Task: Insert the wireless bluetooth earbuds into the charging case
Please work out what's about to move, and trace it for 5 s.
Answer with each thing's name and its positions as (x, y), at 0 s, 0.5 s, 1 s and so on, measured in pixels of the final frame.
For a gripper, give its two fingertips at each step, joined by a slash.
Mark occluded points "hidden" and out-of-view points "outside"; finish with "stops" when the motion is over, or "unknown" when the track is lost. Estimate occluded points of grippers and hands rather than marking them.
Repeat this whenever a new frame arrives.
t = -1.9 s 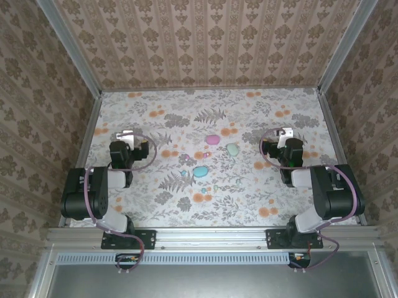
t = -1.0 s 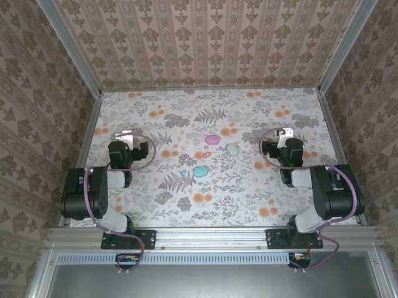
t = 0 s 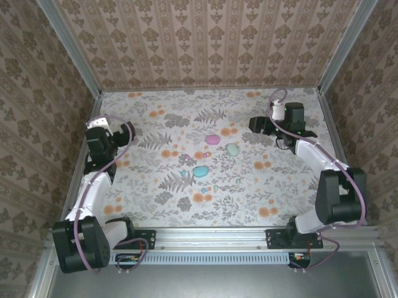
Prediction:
mint green charging case: (233, 150) (233, 150) hidden hidden hidden (229, 132) (227, 131) (227, 130) (226, 126) (225, 122) (225, 119)
robot's left gripper: (106, 132)/(127, 124) (136, 139)/(155, 135) (137, 141)/(155, 136) (137, 141)/(156, 136) (141, 137)/(159, 133) (181, 121)/(194, 121) (212, 123)/(222, 125) (218, 126)/(227, 128) (222, 130)/(226, 130) (219, 122)/(221, 121) (220, 119)/(222, 117)
robot's right gripper: (250, 122)/(263, 122) (227, 145)/(242, 145) (226, 152)/(240, 147) (227, 155)/(237, 150) (229, 155)/(235, 152) (224, 138)/(230, 133) (221, 137)/(227, 130) (220, 135)/(226, 129) (219, 135)/(225, 128) (222, 143)/(233, 130) (220, 128)/(231, 116)

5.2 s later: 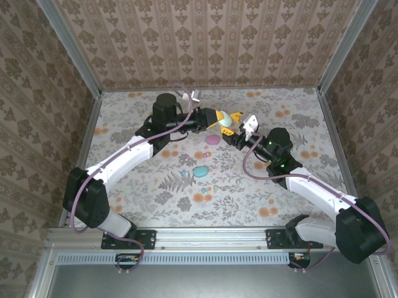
mint green charging case: (225, 119) (225, 117) (225, 117) (227, 109) (219, 120) (218, 126) (216, 126) (216, 125) stops
robot's left gripper: (221, 119)/(222, 117) (221, 118)/(222, 116) (221, 118)/(222, 116) (208, 113)/(215, 115) (205, 121)/(208, 136) (213, 123)/(213, 136) (215, 125)/(215, 135) (215, 125)/(215, 133) stops
robot's right gripper: (221, 126)/(230, 116) (222, 124)/(231, 114) (221, 124)/(229, 114) (225, 115)/(230, 109) (222, 125)/(224, 118) (220, 131)/(222, 124) (219, 132)/(220, 124) (219, 131)/(220, 123) (218, 131)/(221, 119) (219, 128)/(224, 116) (223, 119)/(231, 108)

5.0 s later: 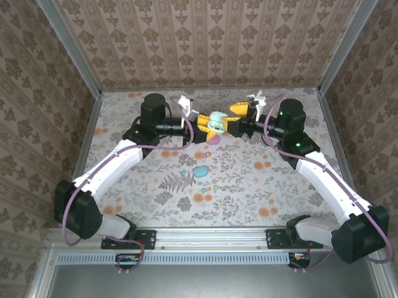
mint green charging case: (217, 122) (213, 117) (206, 112) (204, 112) (201, 113) (200, 113) (201, 114) (201, 115) (203, 116) stops
mint green earbud: (238, 181) (238, 181) (238, 181) (238, 181) (238, 181) (238, 181) (238, 181) (238, 181) hidden (222, 125) (215, 118)
robot's left gripper: (215, 126)/(215, 132) (211, 121)/(213, 127) (204, 116)/(207, 122) (200, 116)/(203, 122) (199, 117)/(202, 124) (199, 117)/(202, 124) (199, 118)/(202, 124) (199, 119)/(202, 125) (200, 120)/(203, 126) stops
robot's right gripper: (223, 119)/(231, 108) (223, 113)/(231, 106) (248, 125)/(257, 127) (239, 172)/(246, 174) (237, 178)/(243, 179) (236, 180)/(243, 180) (236, 181)/(242, 181) (237, 181)/(241, 181) (231, 152)/(235, 153) (220, 119)/(222, 120) (214, 112)/(214, 114)

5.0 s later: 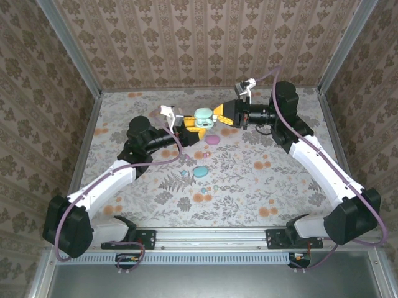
mint green earbud: (215, 118) (214, 117) (214, 120) (214, 124) stops
robot's right gripper: (214, 112)/(214, 114) (214, 111)/(214, 114) (216, 116)/(217, 118) (213, 119)/(214, 120) (211, 120)/(213, 120) (210, 120)/(212, 120) (212, 121)/(215, 121) (213, 120)/(216, 120) (212, 119)/(215, 119) (215, 117)/(220, 116) (218, 121)/(221, 121)

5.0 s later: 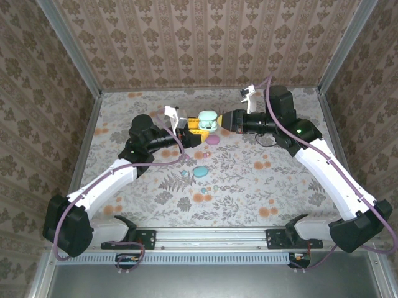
mint green charging case: (208, 122) (208, 122) (208, 122) (208, 122) (208, 122) (206, 120) (197, 117) (189, 116) (184, 115) stops
mint green earbud: (213, 125) (213, 125) (213, 125) (213, 125) (213, 125) (210, 124) (202, 120) (194, 119) (190, 118) stops
robot's left gripper: (206, 125)/(208, 132) (206, 125)/(208, 131) (206, 125)/(208, 132) (206, 125)/(208, 132) (206, 125)/(208, 132) (205, 123)/(208, 130) (193, 120)/(197, 126) (185, 120)/(190, 126) (181, 119)/(187, 125) stops
robot's right gripper: (218, 121)/(221, 121) (216, 120)/(219, 121) (215, 120)/(218, 121) (213, 119)/(216, 120) (212, 120)/(216, 121) (224, 118)/(229, 118) (231, 161)/(237, 162) (216, 177)/(223, 177) (212, 183)/(218, 181) (213, 187)/(219, 184) (213, 187)/(219, 185)

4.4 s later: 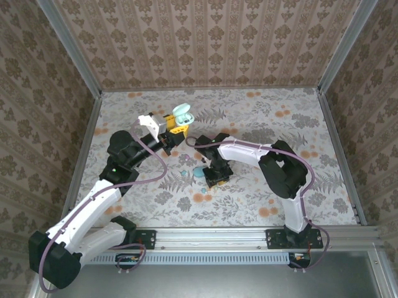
mint green charging case: (183, 115) (183, 115) (183, 115) (184, 116) (186, 116) (192, 117) (201, 124) stops
mint green earbud: (189, 117) (189, 118) (190, 118) (191, 118) (192, 119) (197, 120) (205, 129) hidden hidden hidden hidden
mint green earbud: (216, 188) (216, 188) (216, 188) (216, 186) (215, 181) (216, 150) (205, 129) (202, 128) (199, 128) stops
robot's left gripper: (181, 119)/(186, 125) (181, 119)/(187, 125) (182, 119)/(187, 125) (183, 120)/(188, 126) (184, 120)/(189, 126) (189, 121)/(194, 127) (199, 127)/(203, 133) stops
robot's right gripper: (213, 186)/(219, 184) (213, 187)/(219, 185) (213, 187)/(218, 185) (214, 187)/(219, 185) (215, 177)/(219, 176) (214, 146)/(217, 146) (204, 123)/(207, 124) (200, 122)/(203, 123) (198, 123)/(200, 123) stops

